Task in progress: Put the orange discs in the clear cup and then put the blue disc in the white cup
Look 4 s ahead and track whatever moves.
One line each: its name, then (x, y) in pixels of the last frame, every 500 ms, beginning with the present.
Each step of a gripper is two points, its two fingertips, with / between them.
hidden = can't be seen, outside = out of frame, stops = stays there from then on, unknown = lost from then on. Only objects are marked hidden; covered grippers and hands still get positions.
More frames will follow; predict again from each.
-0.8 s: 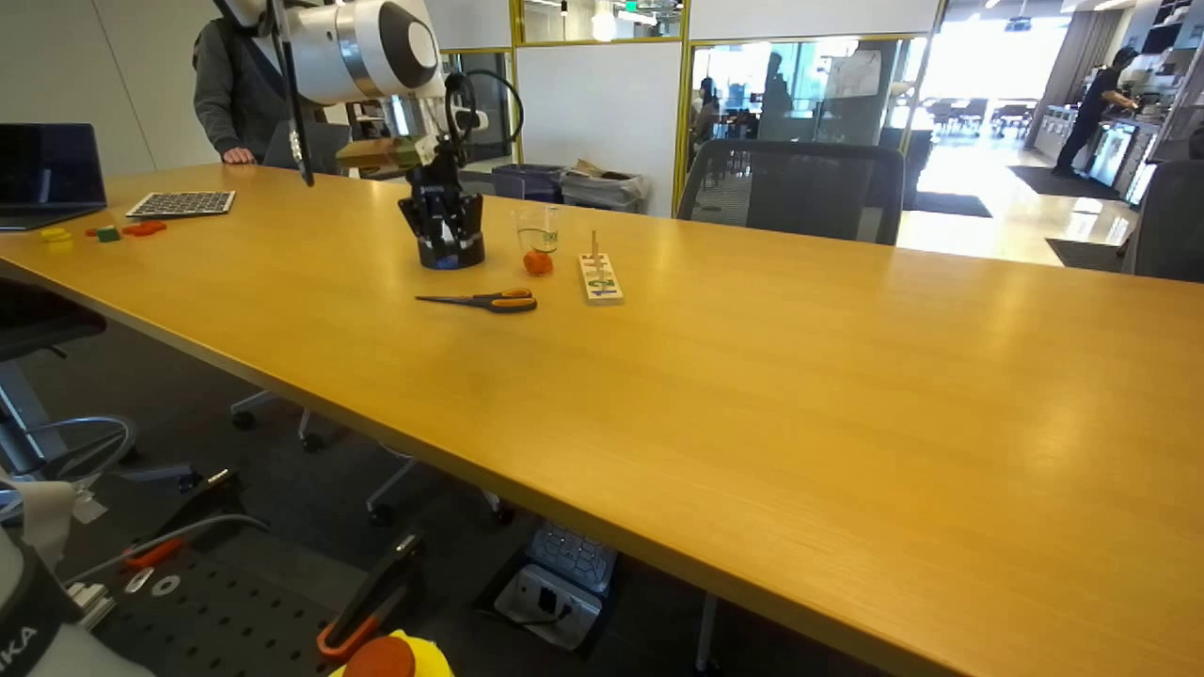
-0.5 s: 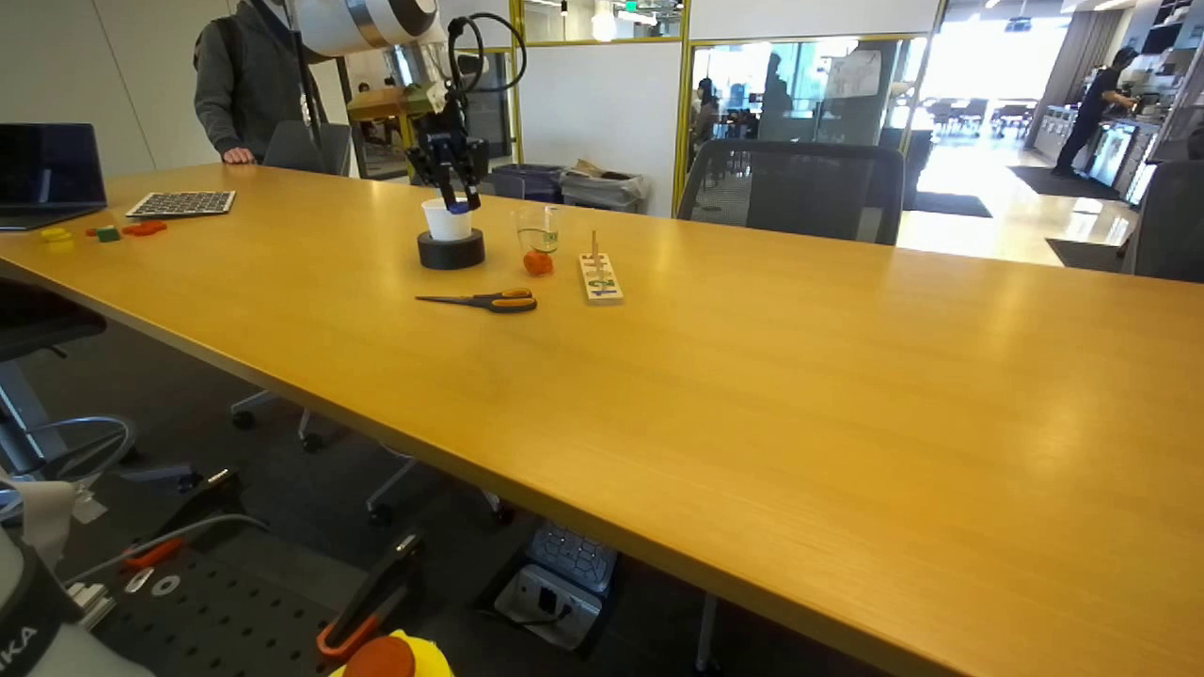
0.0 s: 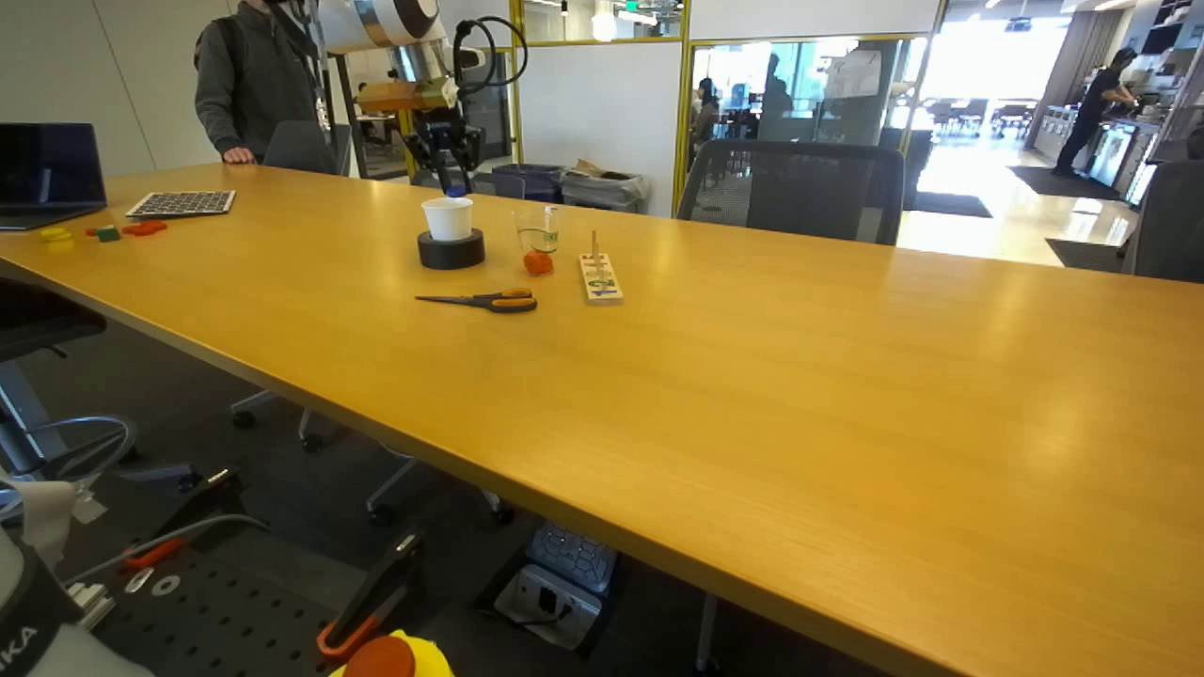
gripper: (472, 191)/(451, 192) (466, 193)/(446, 193) (461, 195)/(437, 195) (483, 187)/(436, 188) (483, 152)/(428, 155) (462, 136)/(397, 141) (437, 153)/(362, 154) (404, 149)/(326, 144) (365, 112)/(294, 108)

